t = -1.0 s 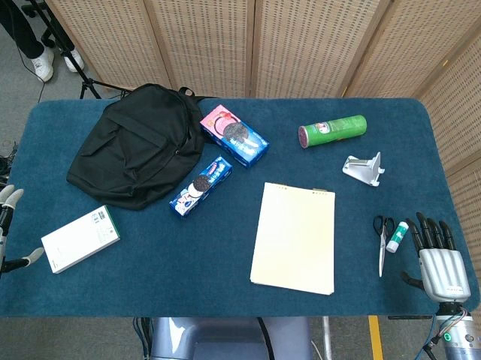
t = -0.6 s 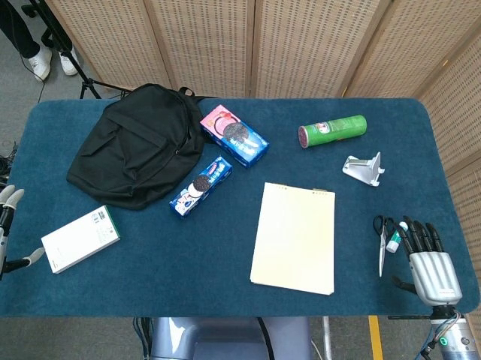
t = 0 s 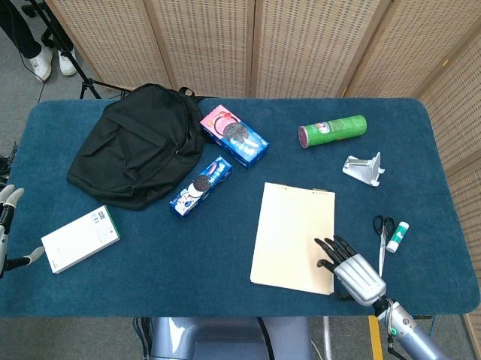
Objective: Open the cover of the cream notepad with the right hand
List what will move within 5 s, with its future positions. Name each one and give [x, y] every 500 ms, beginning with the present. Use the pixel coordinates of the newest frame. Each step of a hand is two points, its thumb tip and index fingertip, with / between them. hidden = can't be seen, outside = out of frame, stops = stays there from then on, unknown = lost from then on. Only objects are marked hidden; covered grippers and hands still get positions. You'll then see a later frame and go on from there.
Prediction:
cream notepad: [295, 238] [295, 238] [295, 238] [295, 238] [293, 235] [289, 229] [287, 227] [286, 227] [283, 236] [279, 246] [276, 236]
right robot hand: [334, 294]/[318, 265] [322, 292]/[311, 275] [331, 294]/[318, 280] [331, 293]/[319, 280] [326, 292]/[314, 277] [320, 285]/[316, 276] [313, 280]/[310, 274] [305, 282]/[301, 276] [289, 293]/[284, 290] [275, 301]/[266, 298] [275, 270]/[269, 265]

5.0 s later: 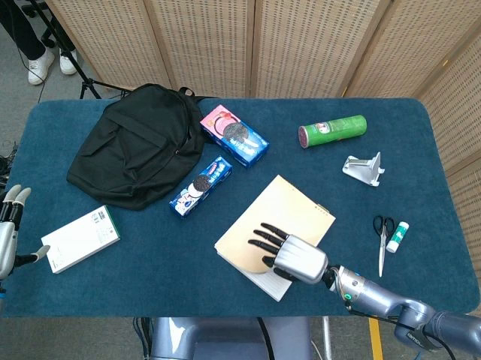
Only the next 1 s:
cream notepad: [276, 236] [277, 226] [305, 187]
right robot hand: [275, 270]/[269, 265] [304, 195]/[304, 186] [381, 140]/[388, 132]

